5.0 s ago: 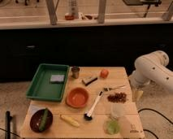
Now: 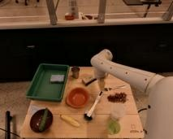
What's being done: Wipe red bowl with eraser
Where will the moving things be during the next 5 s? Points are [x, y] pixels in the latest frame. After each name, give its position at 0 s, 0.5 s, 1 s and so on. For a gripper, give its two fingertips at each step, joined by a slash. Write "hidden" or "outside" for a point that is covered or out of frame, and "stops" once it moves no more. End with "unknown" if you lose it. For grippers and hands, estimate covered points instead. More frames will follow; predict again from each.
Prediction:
black and white eraser: [90, 80] [90, 80] [90, 80] [90, 80] [90, 80] [90, 80] [90, 80] [90, 80] [91, 81] [93, 82] [94, 82]
robot's right gripper: [102, 91]/[96, 76] [100, 90]/[95, 76] [100, 90]/[96, 76] [100, 90]/[96, 76] [99, 89]/[93, 75] [97, 88]/[90, 75] [95, 87]/[87, 75] [93, 85]/[89, 78] [92, 83]/[91, 82] [92, 83]/[92, 82] [95, 83]/[94, 82]

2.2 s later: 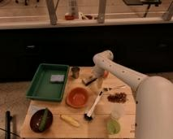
black and white eraser: [90, 80] [90, 80] [90, 80] [91, 81] [92, 81] [93, 82] [94, 82] [94, 83] [93, 84] stops
robot's right gripper: [98, 88]/[92, 75] [96, 88]/[89, 76] [95, 87]/[88, 76] [93, 84]/[90, 80] [92, 83]/[92, 82] [92, 83]/[92, 82] [96, 83]/[95, 81] [98, 83]/[98, 83] [99, 85]/[99, 84] [100, 85]/[99, 85] [100, 85]/[100, 84]

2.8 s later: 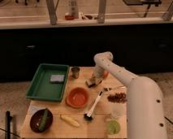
black and white eraser: [94, 82] [94, 83] [93, 83] [93, 84] [93, 85] [93, 85] [93, 86] [93, 86] [92, 87] stops
robot's right gripper: [95, 83]/[94, 82] [98, 83]/[97, 82] [99, 84]/[98, 83] [100, 85]/[99, 84] [100, 85]/[100, 84] [100, 86]/[100, 85] [100, 85]/[99, 84] [99, 85]/[98, 84] [97, 86]/[97, 85] [95, 86]/[95, 85] [92, 87]/[92, 86]

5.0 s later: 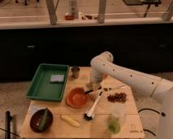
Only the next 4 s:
black and white eraser: [92, 88] [91, 89] [90, 89] [89, 90] [87, 90] [86, 91] [85, 91] [84, 92] [83, 92]
robot's right gripper: [92, 87]/[92, 86] [90, 88]/[90, 87] [87, 89]/[87, 88] [85, 90]/[85, 89] [84, 91]/[84, 90] [84, 92]/[83, 91] [84, 93]/[83, 92] [85, 93]/[84, 92] [82, 92]/[81, 91]

